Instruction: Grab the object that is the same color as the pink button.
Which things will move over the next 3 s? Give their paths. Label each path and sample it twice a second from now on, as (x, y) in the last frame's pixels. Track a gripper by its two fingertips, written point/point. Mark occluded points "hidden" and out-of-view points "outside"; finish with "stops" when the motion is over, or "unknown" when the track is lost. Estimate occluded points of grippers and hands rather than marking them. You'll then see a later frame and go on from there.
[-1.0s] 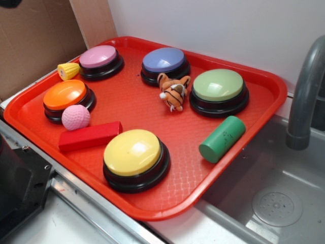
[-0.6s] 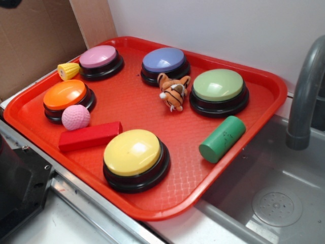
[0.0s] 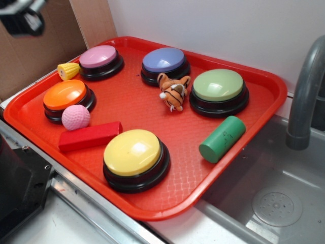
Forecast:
pink golf ball: (76, 118) (76, 118) (76, 118) (80, 118) (85, 117) (83, 116) (79, 93)
robot's right gripper: outside/(36, 37) (26, 78)/(70, 74) (34, 113)/(76, 105) (53, 123)/(91, 113) (67, 125)/(93, 116) (74, 124)/(92, 118) (75, 94)/(93, 93)

